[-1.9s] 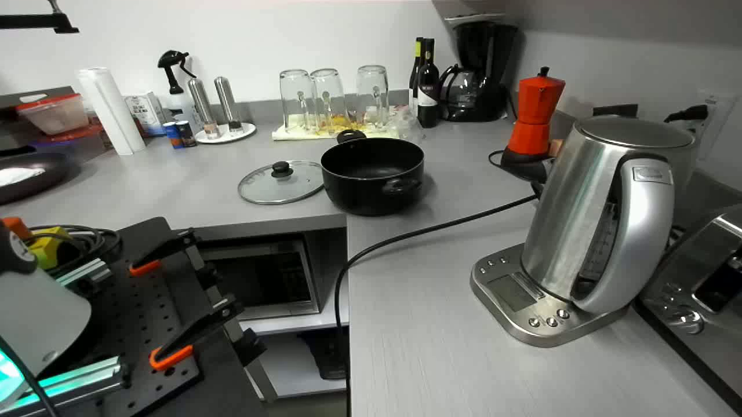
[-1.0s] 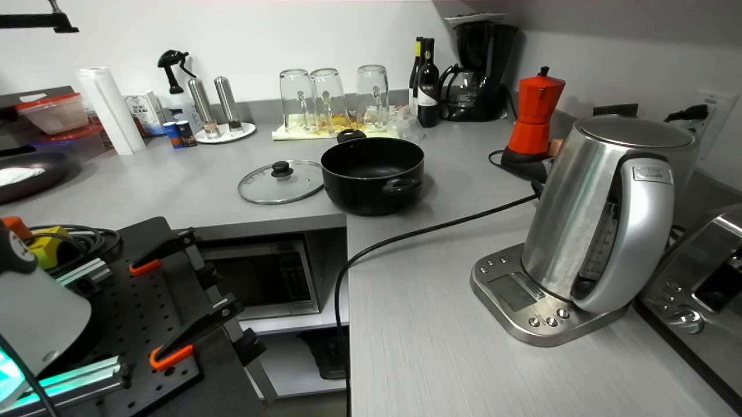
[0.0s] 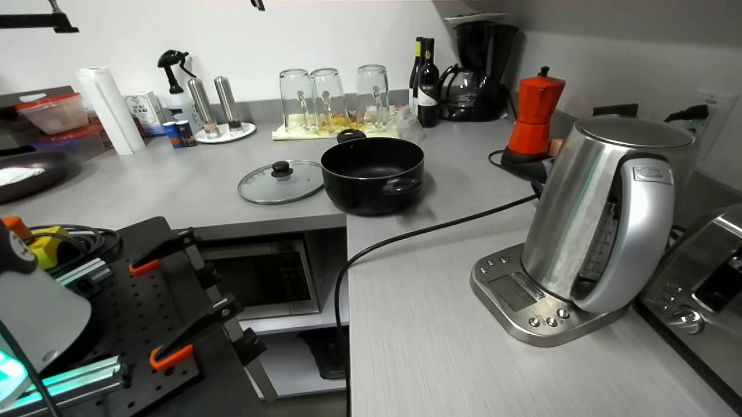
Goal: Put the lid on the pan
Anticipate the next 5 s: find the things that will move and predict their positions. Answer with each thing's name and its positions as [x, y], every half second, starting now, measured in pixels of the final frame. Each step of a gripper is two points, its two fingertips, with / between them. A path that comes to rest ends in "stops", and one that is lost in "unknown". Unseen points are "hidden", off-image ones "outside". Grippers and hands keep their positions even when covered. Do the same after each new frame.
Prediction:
glass lid with black knob: [282, 181] [282, 181] [282, 181] [282, 181] [282, 181] [282, 181] [282, 181] [282, 181] [285, 180] [285, 177] [282, 160]
gripper: outside/[267, 12] [314, 40]/[271, 48] [314, 86]/[278, 90] [297, 110]/[265, 115] [282, 133]/[254, 140] [283, 149]/[258, 157] [293, 158]/[269, 166] [296, 160]/[273, 169] [291, 165]/[278, 170] [291, 164]/[278, 169] [286, 146]/[273, 151]

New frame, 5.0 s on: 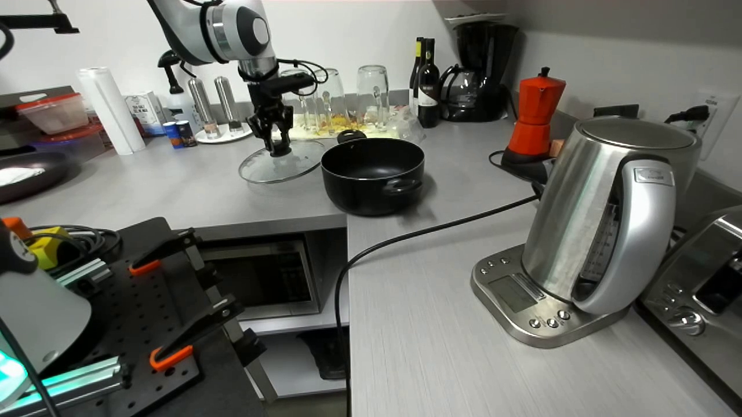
glass lid with black knob: [282, 160] [295, 136] [311, 113] [338, 97] [357, 94] [367, 107] [371, 125] [380, 138] [381, 143] stops
gripper: [286, 146]/[273, 151] [288, 120]/[274, 126] [314, 96]/[299, 103] [343, 79]/[326, 85] [364, 76]/[344, 81] [374, 90]/[354, 93] [379, 111]/[359, 113] [387, 123]/[368, 125] [392, 131]/[372, 133] [385, 130]/[366, 132] [385, 135]/[366, 136]

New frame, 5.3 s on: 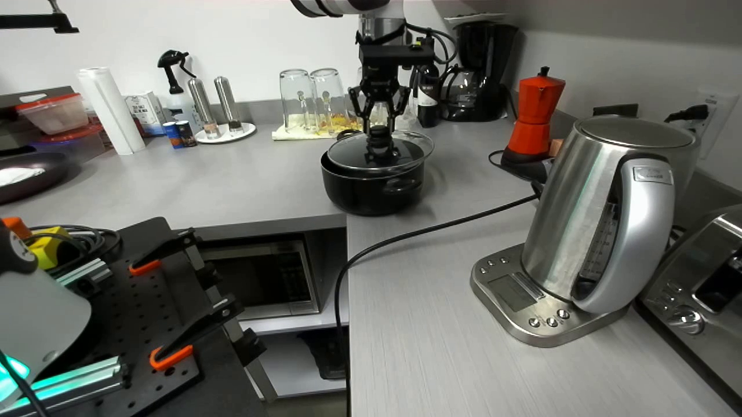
glass lid with black knob: [380, 148] [380, 149] [377, 151] [374, 152] [372, 152] stops

